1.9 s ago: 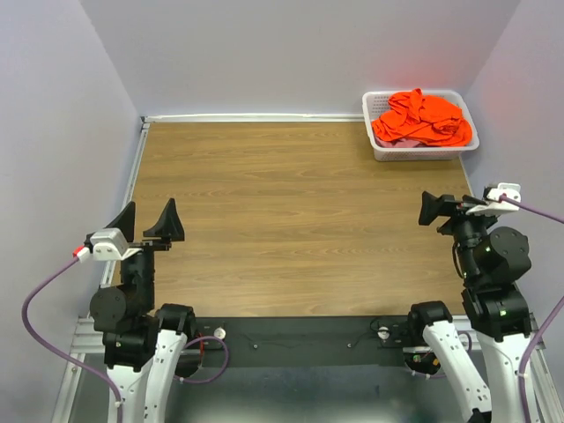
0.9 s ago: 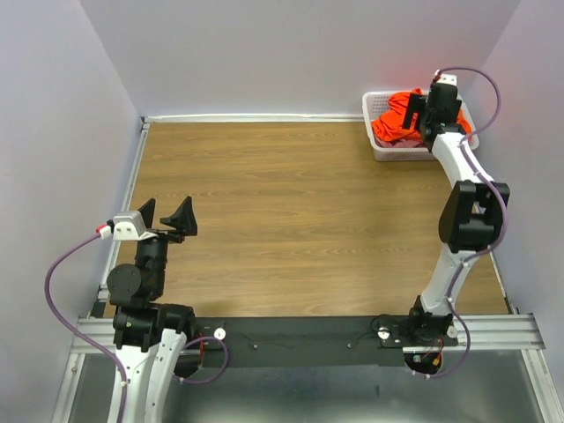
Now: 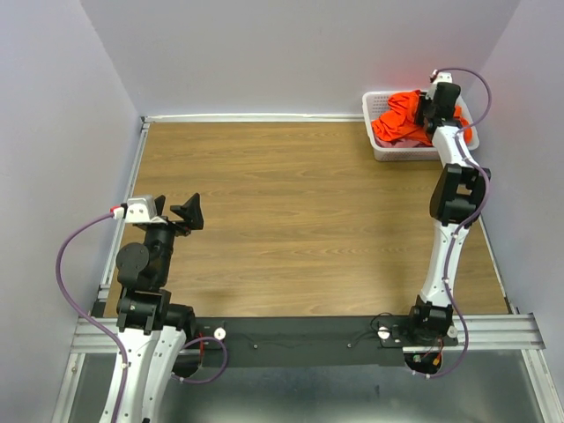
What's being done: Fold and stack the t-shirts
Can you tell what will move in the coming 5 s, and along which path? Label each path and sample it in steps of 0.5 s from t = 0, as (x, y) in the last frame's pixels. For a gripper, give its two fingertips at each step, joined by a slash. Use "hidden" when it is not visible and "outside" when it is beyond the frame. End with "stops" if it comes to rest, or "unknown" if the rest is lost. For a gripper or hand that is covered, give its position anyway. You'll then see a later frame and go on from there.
orange t-shirt: (421, 120) (422, 111) (392, 111) (301, 175) (264, 202) (264, 202) (264, 202) (266, 204) (299, 226) stops
robot's left gripper: (165, 194)/(196, 192) (161, 195)/(193, 194) (158, 196)/(190, 195) (158, 197)/(187, 195) (178, 201)/(203, 194) (191, 200)/(213, 189) (201, 191)/(219, 184) (198, 191)/(217, 184) (197, 198)/(217, 191) (204, 182)/(222, 178) (210, 188)/(224, 186)
robot's right gripper: (416, 116)/(422, 117) (438, 83)/(438, 83) (371, 61)/(371, 61) (219, 185)/(225, 183) (299, 189)/(319, 188) (340, 205)/(353, 209) (308, 191)/(319, 193) (314, 215)/(325, 216) (339, 255)/(355, 255) (339, 232)/(356, 231) (341, 231)/(358, 230)

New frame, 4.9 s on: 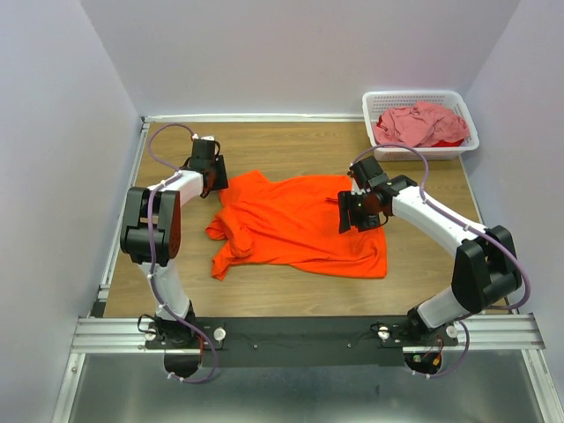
orange t-shirt: (299, 226) (299, 226) (298, 226) (297, 226) (297, 226) (297, 226) (295, 225) (279, 174) (251, 100) (253, 149) (267, 209)
robot's left gripper: (209, 186)/(223, 184) (219, 186)/(224, 186) (217, 189)/(217, 189) (215, 187)/(215, 187) (215, 186)/(215, 186) (216, 186)/(216, 186) (214, 183)/(214, 183) (185, 123)/(185, 123) (88, 53)/(88, 53) (9, 65)/(9, 65) (162, 101)/(162, 101)
robot's right gripper: (340, 231)/(357, 230) (341, 231)/(358, 230) (333, 208)/(349, 206) (325, 201)/(340, 194) (325, 199)/(337, 191) (331, 195)/(336, 191) (337, 188)/(337, 188) (359, 134)/(359, 134) (406, 72)/(406, 72) (437, 78)/(437, 78) (375, 145)/(375, 145)

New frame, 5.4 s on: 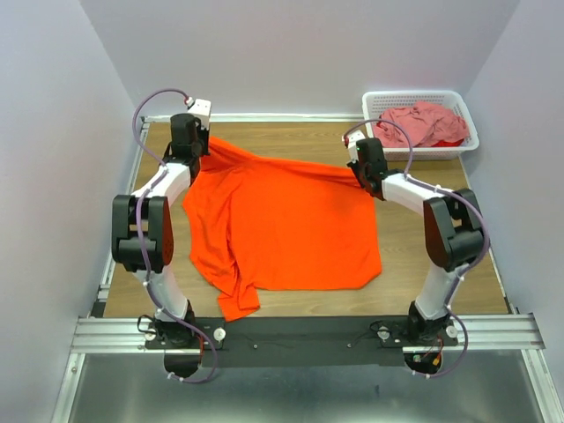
robot's left gripper: (200, 138)/(200, 138) (206, 119)/(206, 119) (184, 125)/(204, 122) (199, 197)/(204, 196) (198, 202)/(198, 202) (185, 221)/(185, 221) (206, 153)/(209, 152) (225, 155)/(226, 154) (215, 162)/(216, 161) (207, 157)/(208, 157) (211, 140)/(219, 138)
robot's right gripper: (368, 174)/(368, 174) (364, 155)/(364, 155) (354, 147)/(370, 145) (351, 218)/(358, 219) (357, 226)/(363, 228) (364, 235)/(375, 237) (359, 228)/(370, 230) (355, 230)/(366, 232) (355, 232)/(366, 234) stops

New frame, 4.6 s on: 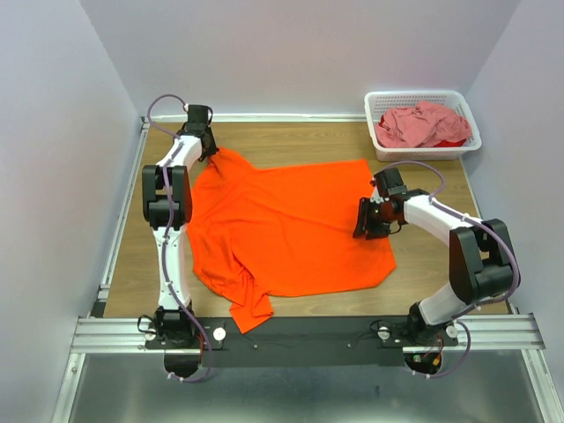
robot's left gripper: (207, 154)/(208, 153) (209, 140)/(220, 138) (228, 142)/(245, 141) (232, 154)/(244, 154) (240, 161)/(240, 161) (225, 175)/(225, 175) (226, 153)/(226, 153) (211, 151)/(219, 146) (212, 163)/(216, 161) (203, 178)/(207, 177) (193, 180)/(197, 179)
robot's right gripper: (355, 235)/(366, 237) (352, 233)/(367, 236) (349, 232)/(370, 236) (349, 233)/(371, 237) (350, 235)/(372, 238) (351, 236)/(373, 240) (352, 238)/(374, 241) (352, 238)/(374, 241) (351, 221)/(371, 223) (351, 225)/(372, 228) (352, 227)/(373, 231)

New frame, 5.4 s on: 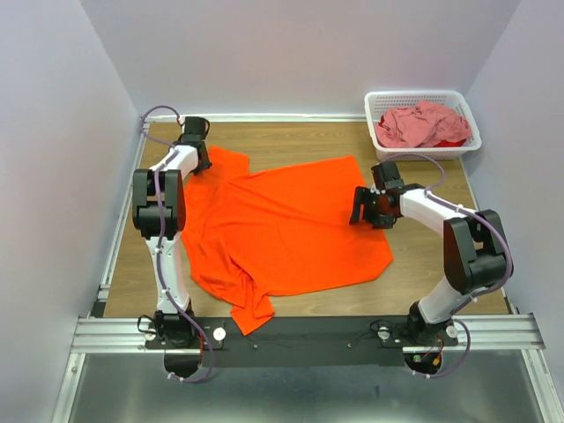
orange t-shirt: (276, 230) (275, 229) (275, 228) (275, 216) (274, 202) (273, 198) stops
robot's left gripper: (194, 169)/(199, 168) (190, 163)/(201, 160) (201, 199)/(213, 197) (205, 183)/(215, 182) (203, 156)/(216, 154) (171, 149)/(197, 142) (171, 206)/(195, 199) (172, 200)/(195, 193) stops
robot's right gripper: (352, 222)/(372, 226) (346, 197)/(363, 200) (341, 206)/(355, 208) (341, 192)/(355, 194) (336, 173)/(355, 176) (362, 189)/(386, 199) (370, 222)/(388, 239) (363, 215)/(378, 232) (344, 187)/(357, 200) (358, 200)/(367, 207) (367, 210)/(374, 216)

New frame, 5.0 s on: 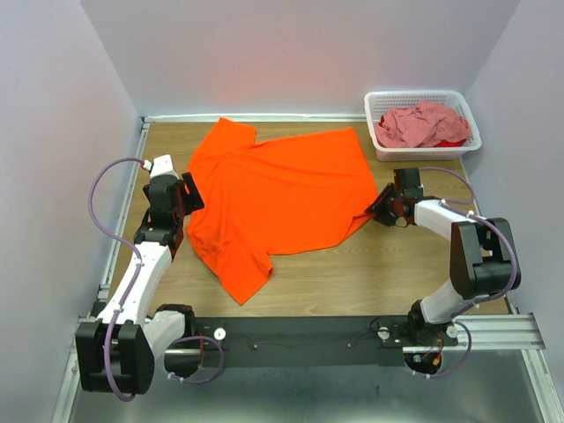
robot's right gripper: (367, 210)/(374, 216) (366, 206)/(373, 213) (365, 205)/(371, 210) (367, 202)/(373, 208) (363, 193)/(370, 199) (353, 193)/(363, 200) (356, 199)/(363, 203) (367, 205)/(367, 205) (382, 226)/(382, 226) (397, 236)/(400, 238) (384, 226)/(396, 232)

